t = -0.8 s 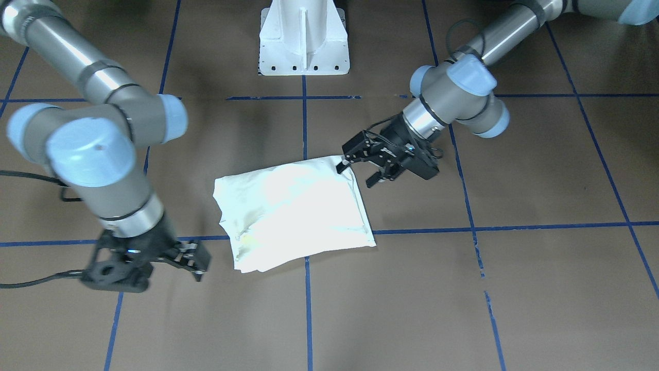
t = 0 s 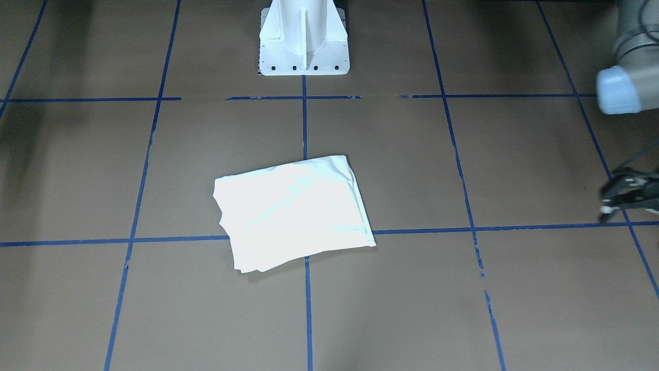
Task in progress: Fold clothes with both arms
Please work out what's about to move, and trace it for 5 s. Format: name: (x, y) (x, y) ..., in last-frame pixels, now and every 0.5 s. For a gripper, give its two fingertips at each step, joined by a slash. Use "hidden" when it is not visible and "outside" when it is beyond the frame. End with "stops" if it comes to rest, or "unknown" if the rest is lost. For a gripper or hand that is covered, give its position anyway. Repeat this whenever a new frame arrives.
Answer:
robot's left gripper: outside/(604, 224) outside outside outside outside outside outside stops

